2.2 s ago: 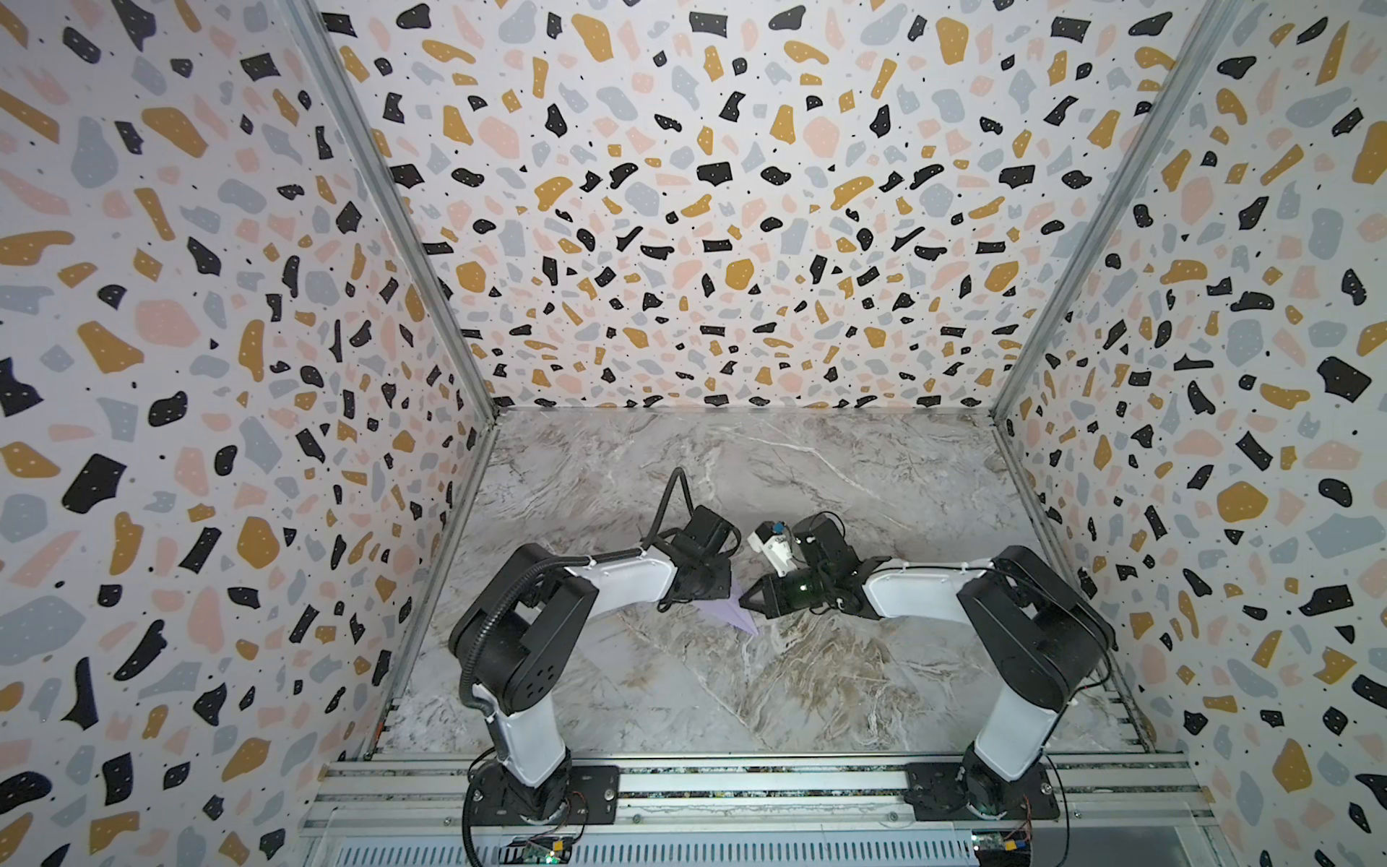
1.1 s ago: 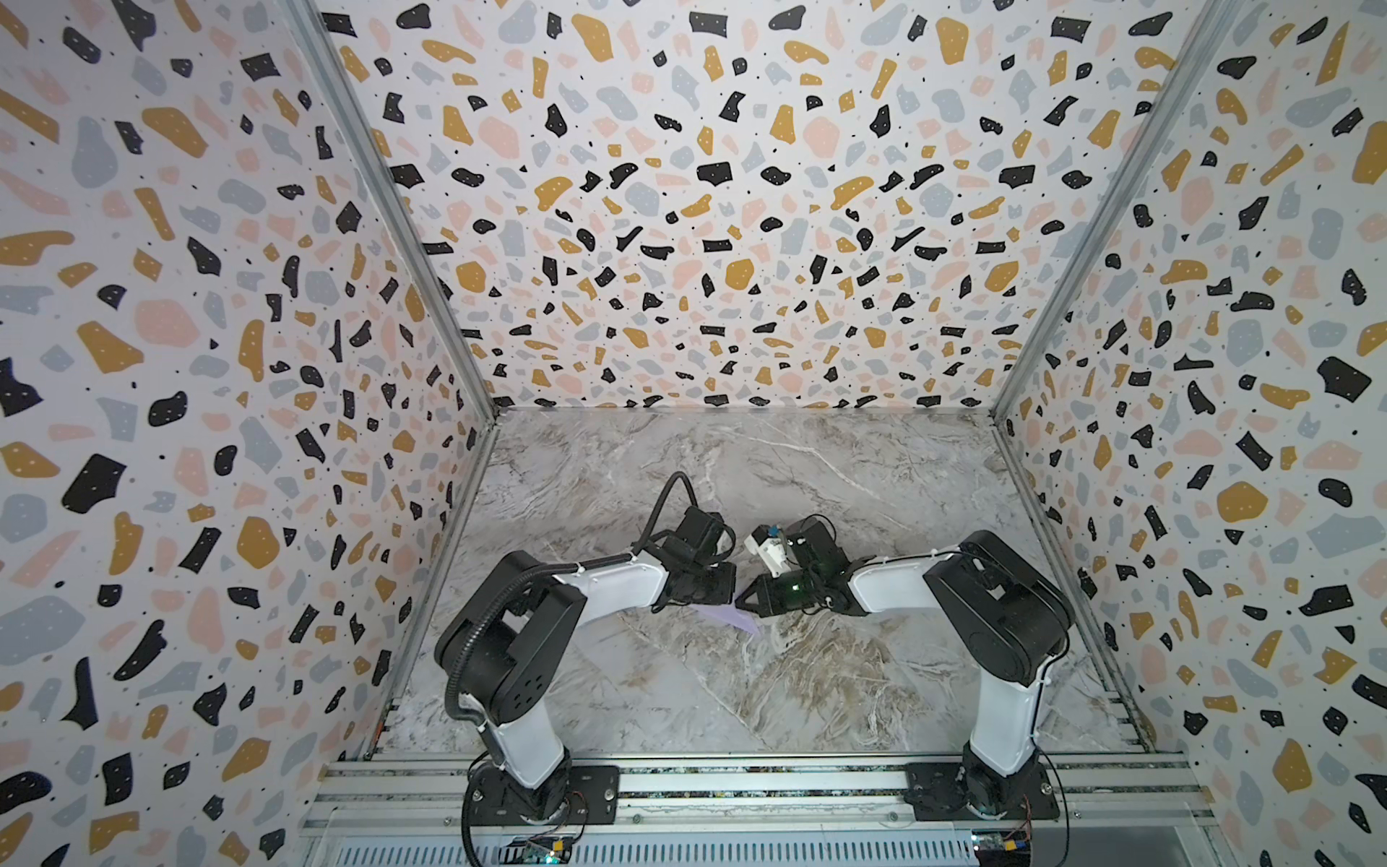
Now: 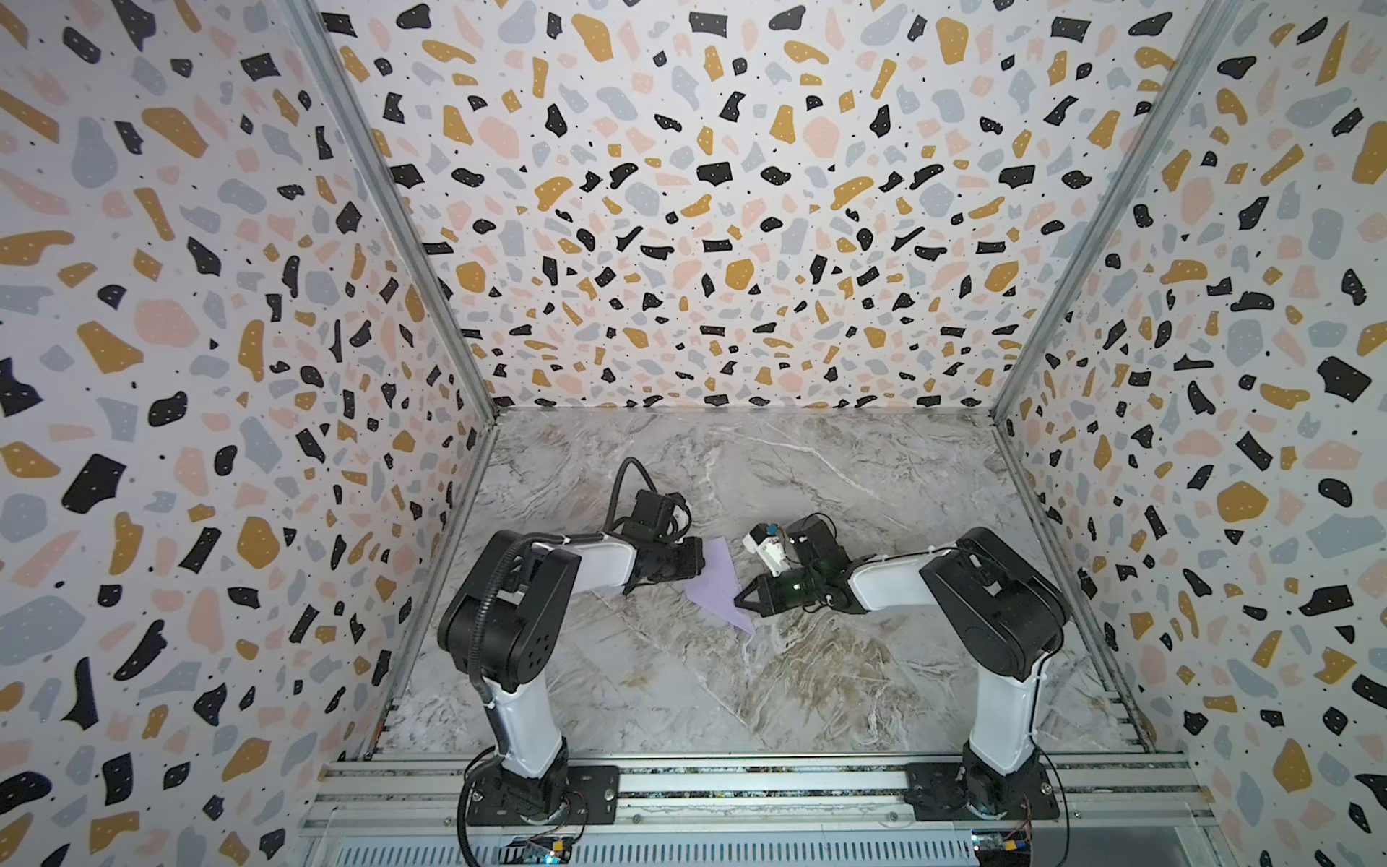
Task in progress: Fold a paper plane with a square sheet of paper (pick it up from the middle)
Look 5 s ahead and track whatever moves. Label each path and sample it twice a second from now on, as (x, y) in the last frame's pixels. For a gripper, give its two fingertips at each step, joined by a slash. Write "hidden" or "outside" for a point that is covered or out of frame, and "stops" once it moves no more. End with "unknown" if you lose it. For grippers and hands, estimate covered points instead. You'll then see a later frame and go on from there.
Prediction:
robot's left gripper: (698, 558)/(699, 558) (676, 541)/(677, 541) (658, 534)/(660, 533) (704, 558)/(705, 557) stops

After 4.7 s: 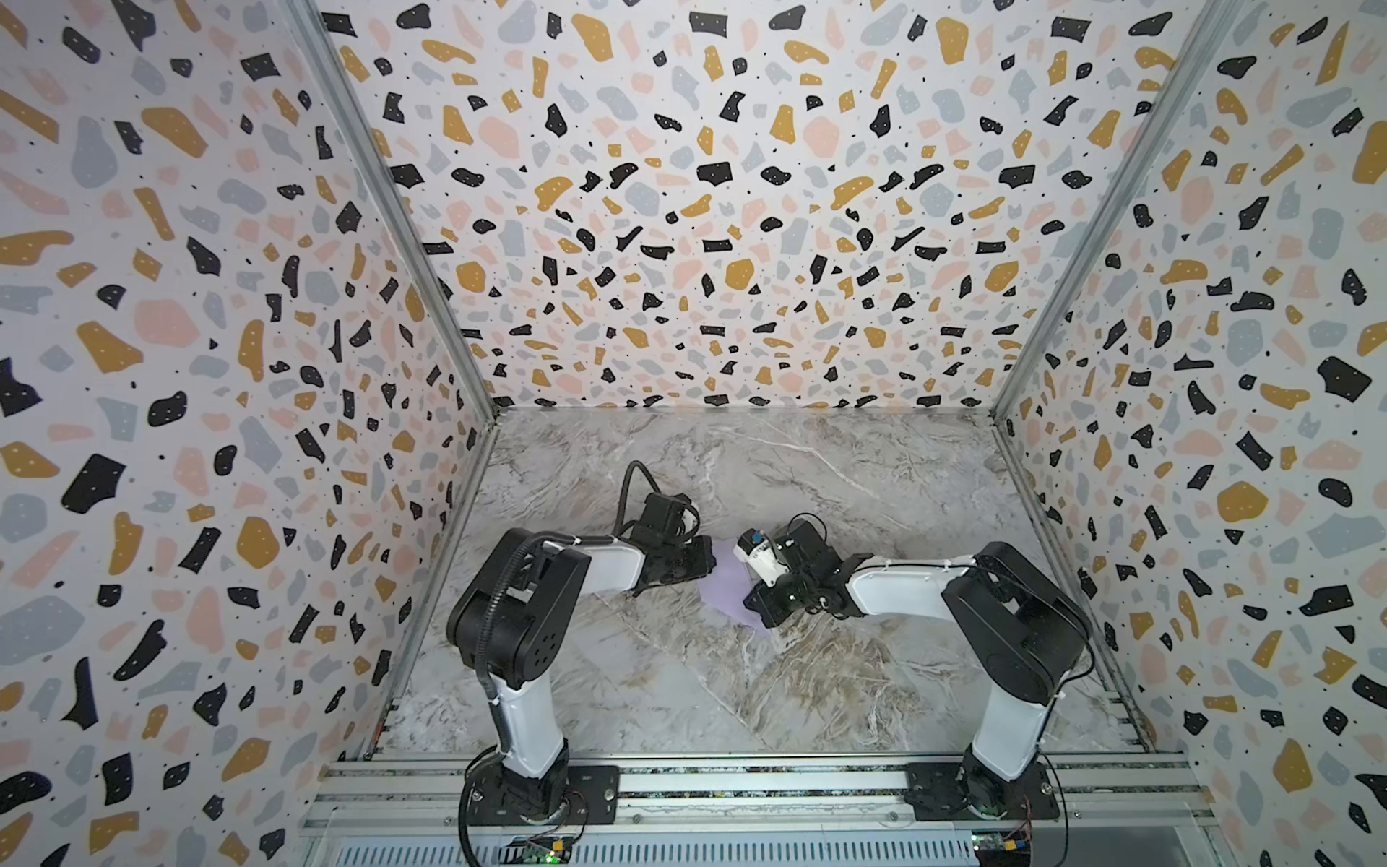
robot's left gripper: (711, 558)/(711, 558) (711, 558)/(711, 558) (710, 558)/(710, 558) (710, 558)/(710, 558) (711, 558)/(711, 558) (711, 559)/(711, 559) (692, 552)/(693, 552) (686, 549)/(687, 549) stops
robot's right gripper: (744, 605)/(744, 605) (734, 596)/(734, 596) (751, 611)/(751, 611) (763, 626)/(763, 626) (771, 627)/(771, 627) (751, 612)/(751, 612) stops

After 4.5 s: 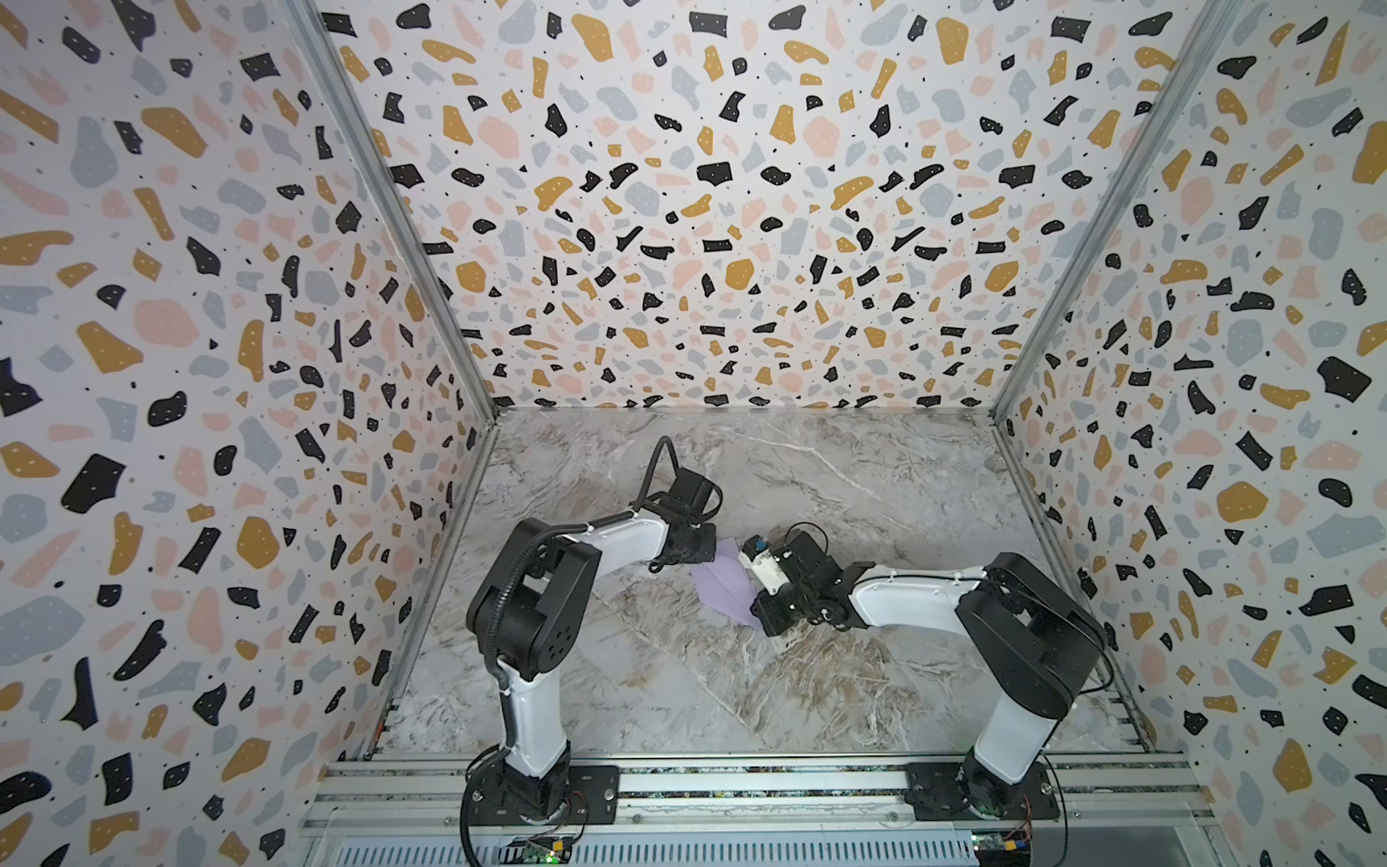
lavender folded paper: (728, 585) (731, 582) (733, 579) (734, 577) (733, 578) (731, 578) (698, 571) (673, 549) (672, 527) (687, 535) (705, 562)
robot's left gripper: (697, 545)/(699, 545) (688, 540)/(690, 541) (677, 515)/(701, 513) (694, 562)/(733, 555) (732, 565)/(751, 560) (743, 564)/(746, 563) (713, 543)/(714, 543) (676, 531)/(676, 531) (690, 557)/(692, 558) (701, 559)/(707, 563) (723, 563)/(739, 570)
robot's right gripper: (751, 611)/(752, 611) (751, 610)/(752, 610) (742, 594)/(759, 586) (779, 566)/(802, 562) (790, 560)/(817, 556) (795, 555)/(822, 552) (807, 545)/(833, 543) (813, 544)/(841, 545) stops

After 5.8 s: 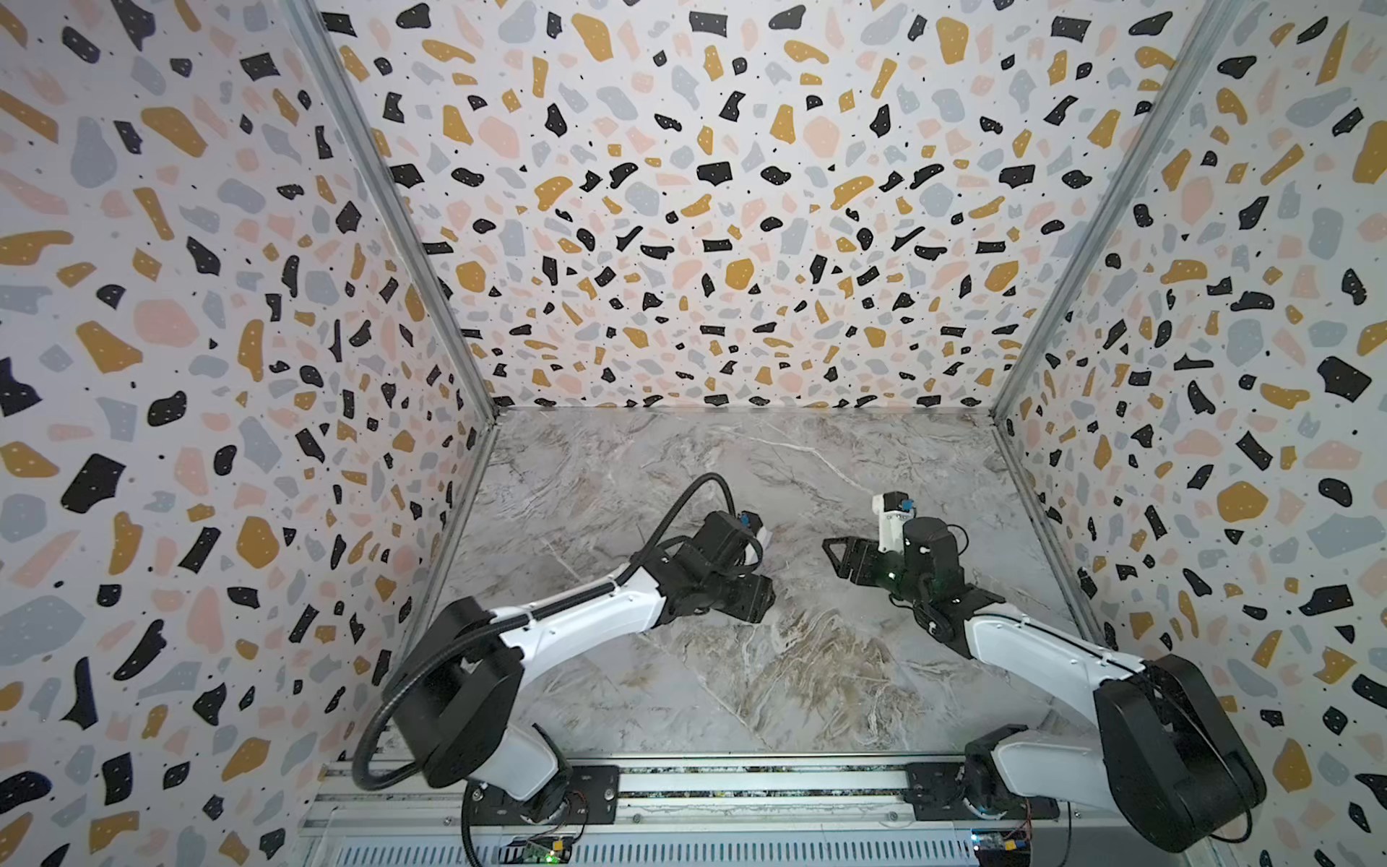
robot's left gripper: (741, 585)/(773, 596) (674, 577)/(706, 579) (677, 588)/(713, 593) (690, 590)/(709, 592) (706, 592)/(718, 594) (705, 581)/(720, 582) (710, 575)/(715, 575) (721, 582)/(723, 582) (715, 572)/(723, 573) (720, 579)/(736, 582) (721, 580)/(746, 589)
robot's right gripper: (825, 542)/(852, 546) (821, 544)/(846, 549) (819, 546)/(843, 551) (818, 547)/(842, 552) (806, 558)/(829, 562) (765, 589)/(781, 589) (751, 598)/(760, 598) (742, 595)/(749, 595) (747, 593)/(752, 592) (761, 585)/(767, 585) (767, 589)/(773, 589)

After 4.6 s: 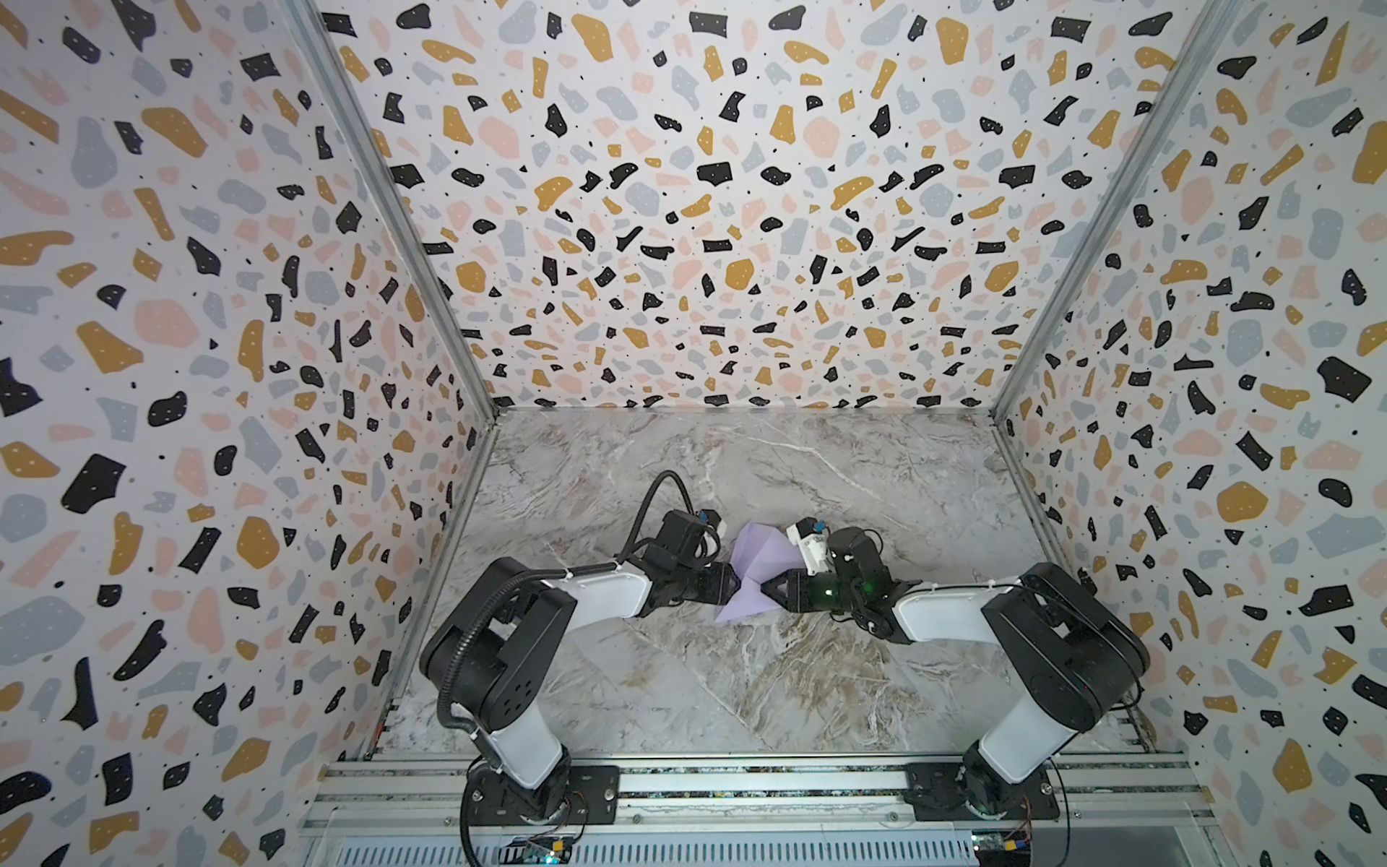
lavender folded paper: (759, 572) (765, 570) (771, 568) (776, 563) (778, 539) (787, 518) (789, 520) (793, 529) (798, 546) (803, 550) (805, 557)
robot's left gripper: (720, 578)/(739, 581) (723, 580)/(747, 589) (737, 582)/(751, 589) (751, 587)/(753, 588) (759, 565)/(760, 565) (770, 549)/(771, 549) (772, 554)/(773, 554) (734, 569)/(759, 568) (741, 564)/(775, 589) (775, 579)/(793, 605) (786, 584)/(791, 592)
robot's right gripper: (761, 587)/(768, 587) (769, 588)/(776, 588) (779, 587)/(785, 587) (786, 584)/(794, 585) (792, 564)/(803, 569) (784, 537)/(786, 544) (783, 526)/(783, 528) (788, 531)/(788, 531) (793, 549)/(793, 549) (794, 556)/(794, 556) (793, 563)/(794, 565)

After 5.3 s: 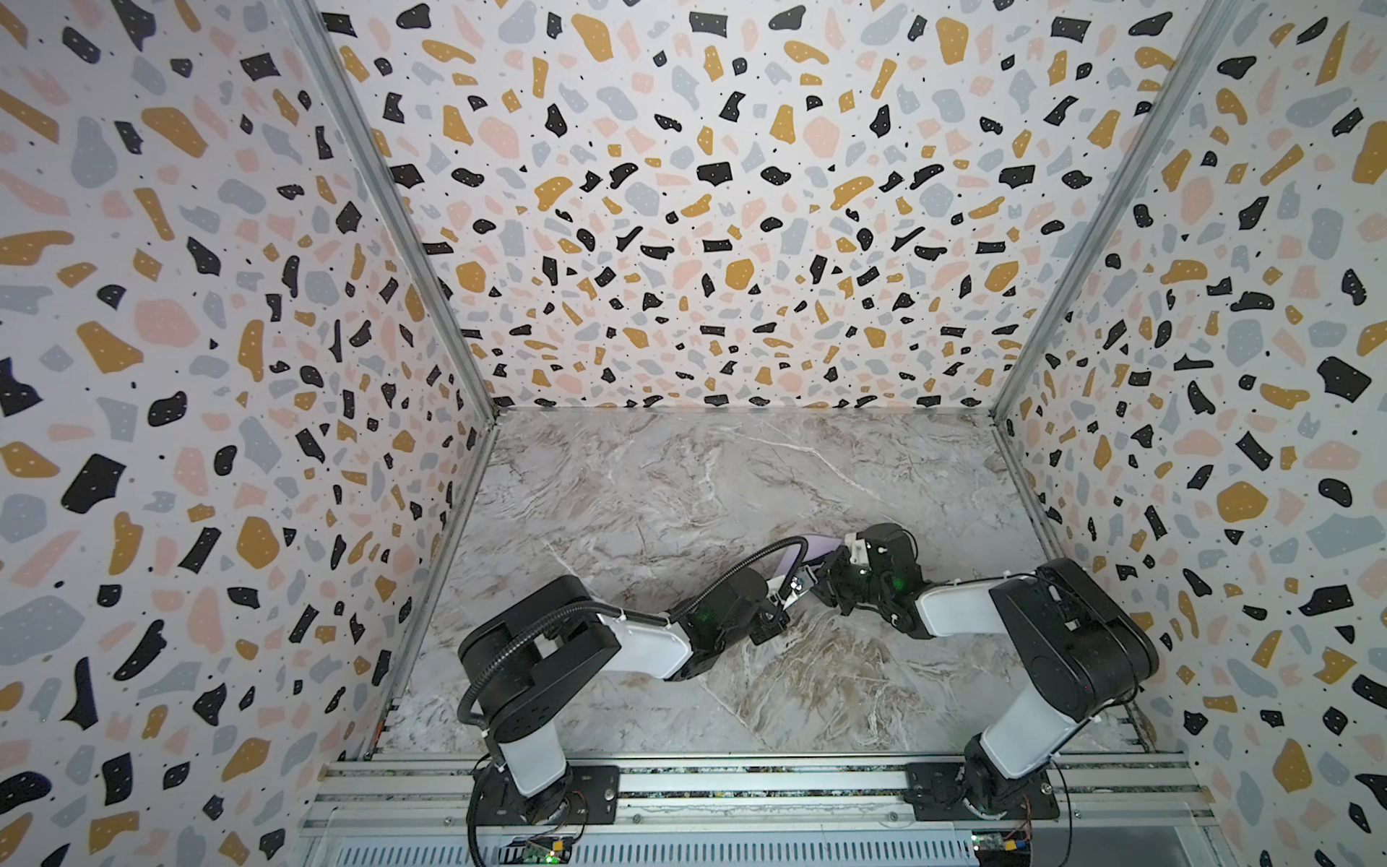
robot's right gripper: (797, 566)/(801, 576) (803, 574)/(807, 582) (806, 582)/(806, 582) (806, 585)/(806, 585) (805, 580)/(809, 591) (835, 559)/(847, 578) (841, 562)/(856, 575) (810, 580)/(823, 585) (794, 585)/(806, 587) (781, 581)/(787, 582) (775, 579)/(781, 580)

